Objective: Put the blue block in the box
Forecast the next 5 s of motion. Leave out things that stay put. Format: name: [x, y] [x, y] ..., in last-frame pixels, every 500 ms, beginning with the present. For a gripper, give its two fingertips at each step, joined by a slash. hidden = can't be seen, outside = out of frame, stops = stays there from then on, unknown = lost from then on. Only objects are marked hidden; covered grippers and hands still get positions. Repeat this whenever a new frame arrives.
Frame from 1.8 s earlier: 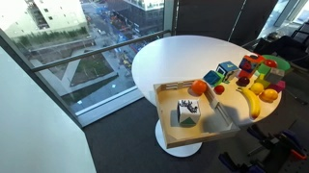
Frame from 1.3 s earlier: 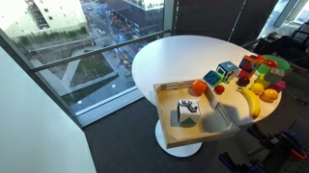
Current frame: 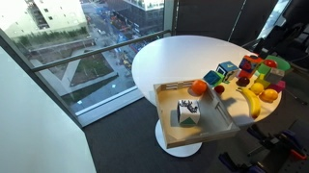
gripper: [279, 52]/[263, 58] [268, 53]/[252, 60] [257, 57]/[242, 64] [246, 60]/[231, 66] [240, 60]/[226, 66] [240, 60]/[226, 66] [239, 61]/[225, 67] [232, 66]/[219, 71] [229, 68]/[216, 73] [226, 70]/[213, 74] [221, 73]/[212, 76]

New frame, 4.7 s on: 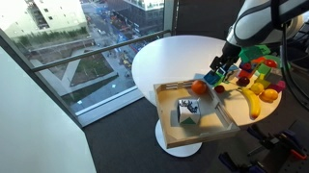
blue block: [211, 78] [212, 77] [213, 75] [212, 71] [211, 66] [203, 68] [193, 71] [187, 77] [181, 84] [176, 90] [175, 91]
gripper: [225, 70]/[212, 74] [219, 73]/[213, 75] [216, 72]/[215, 73] [218, 68]/[216, 69] [216, 62]/[214, 63] [207, 61]/[206, 61] [197, 65]/[196, 66] [190, 75]/[188, 76] [194, 76]/[187, 82] [208, 70]/[195, 79] [223, 70]/[209, 78]

